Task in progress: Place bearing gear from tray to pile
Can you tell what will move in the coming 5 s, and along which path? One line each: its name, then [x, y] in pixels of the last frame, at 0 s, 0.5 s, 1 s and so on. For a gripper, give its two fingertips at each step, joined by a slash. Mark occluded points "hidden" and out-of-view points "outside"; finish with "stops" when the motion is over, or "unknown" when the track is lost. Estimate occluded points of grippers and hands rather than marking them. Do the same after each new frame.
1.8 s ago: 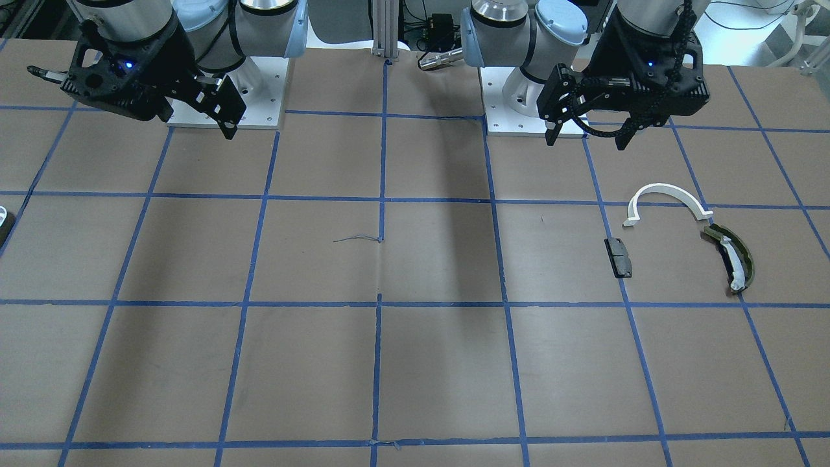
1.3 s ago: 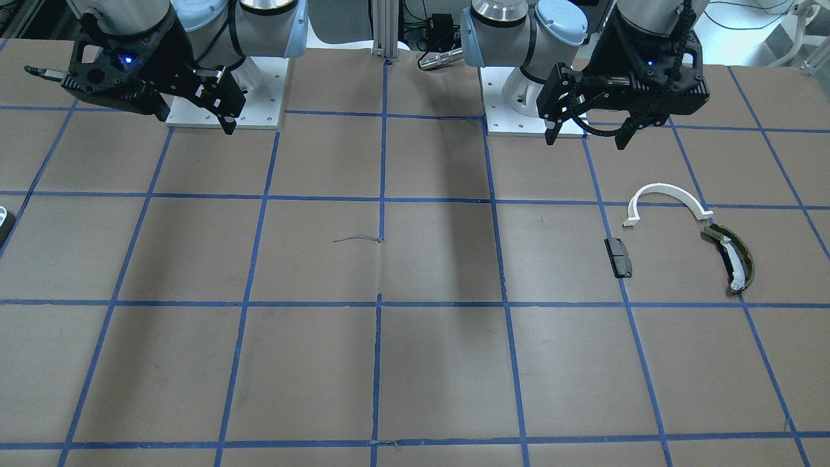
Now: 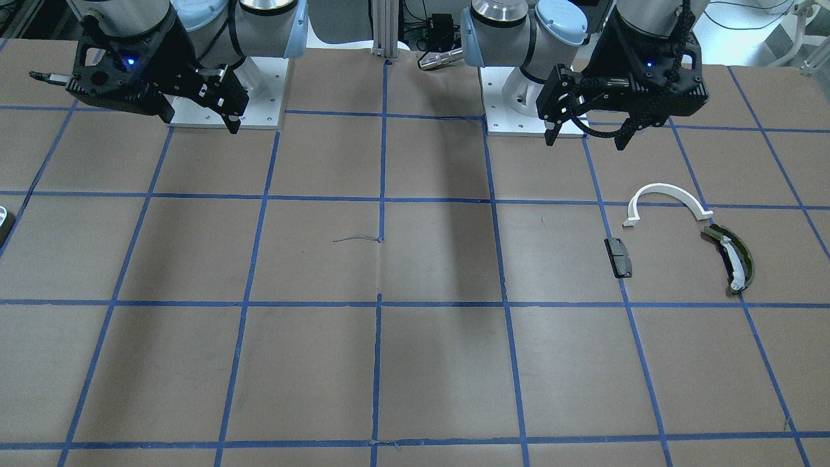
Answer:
robot's right gripper: [234, 128]/[173, 119] [233, 126]/[172, 116] [204, 133]/[145, 119] [101, 149]/[49, 130] outside outside outside outside outside outside outside

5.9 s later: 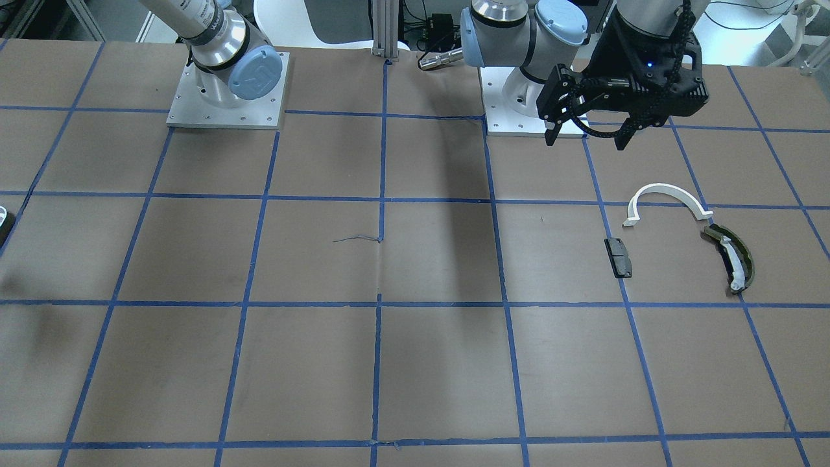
small black bearing gear: hidden [139, 276] [238, 268] [341, 263] [379, 267] [397, 269] [397, 269] [397, 269] [397, 269] hidden hidden
robot's left gripper: [615, 147]/[551, 142] [615, 147]/[551, 142] [615, 147]/[551, 142] [615, 147]/[551, 142] [614, 147]/[550, 142] [611, 153]/[548, 148] [597, 174]/[535, 170] [517, 234]/[462, 229] [435, 272]/[386, 268] [428, 273]/[383, 272] [421, 269]/[385, 268]
robot's right gripper: outside [58, 272]/[46, 267] [245, 272]/[233, 268] [359, 259]/[347, 255] [399, 265]/[389, 262] [403, 269]/[378, 261] [322, 278]/[275, 268] [141, 251]/[93, 243] [13, 204]/outside outside outside

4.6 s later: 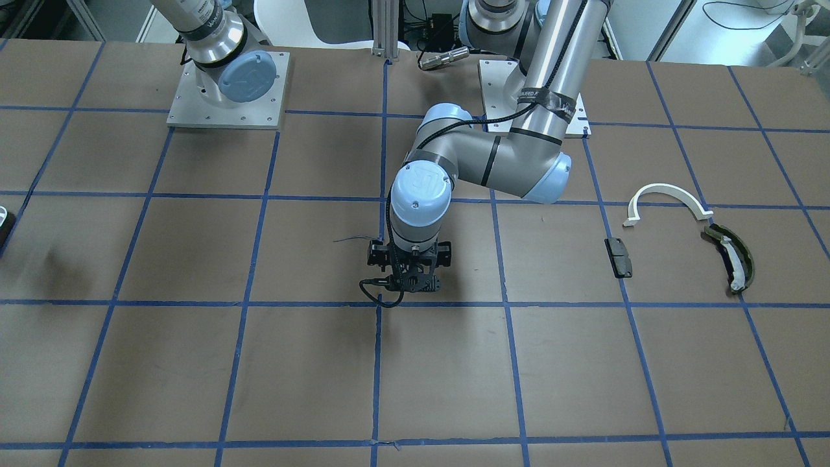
small black bearing gear: hidden hidden hidden hidden hidden hidden hidden hidden [364, 254] [376, 259] [385, 263]
robot's left gripper: [428, 269]/[384, 268] [418, 271]/[387, 270] [418, 273]/[406, 273] [517, 276]/[504, 274] [654, 277]/[643, 274] [679, 279]/[668, 277] [686, 281]/[666, 276] [705, 280]/[663, 270] [682, 282]/[636, 272] [650, 283]/[604, 275] [604, 278]/[556, 273]
robot's right gripper: outside outside outside outside outside outside [37, 224]/[24, 221] [203, 240]/[192, 235] [333, 248]/[322, 245] [380, 258]/[369, 255] [393, 260]/[379, 256]

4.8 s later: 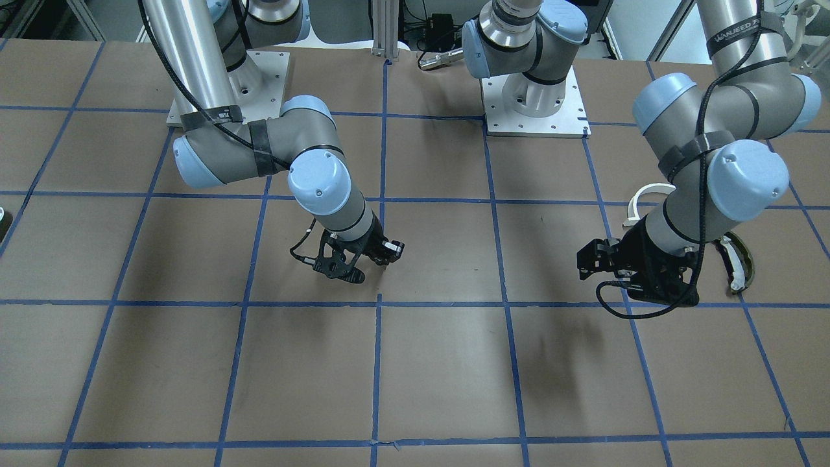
robot's left gripper: [628, 284]/[582, 276] [579, 268]/[532, 265] [500, 256]/[452, 257] [429, 258]/[384, 266] [405, 254]/[362, 262] [401, 258]/[365, 264] [402, 262]/[370, 267] [403, 264]/[392, 266] [469, 278]/[458, 279] [589, 286]/[577, 285] [638, 281]/[627, 279]
robot's right gripper: [388, 259]/[377, 255] [399, 266]/[367, 257] [334, 254]/[290, 244] [254, 195]/[203, 184] [228, 145]/[169, 136] [229, 139]/[170, 131] stops

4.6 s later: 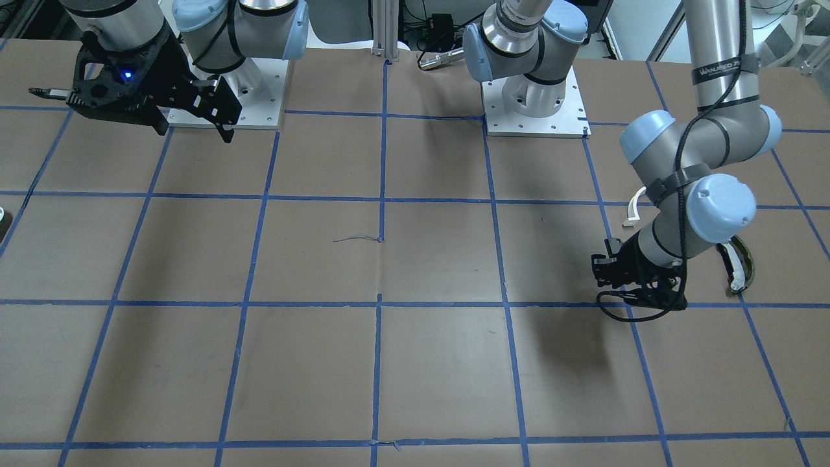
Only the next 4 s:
robot's left gripper: [608, 285]/[596, 283] [643, 280]/[632, 278] [665, 274]/[653, 272] [663, 270]/[652, 269] [673, 276]/[650, 272] [680, 276]/[644, 269] [632, 243]/[583, 235] [618, 181]/[555, 173] [621, 156]/[557, 153]

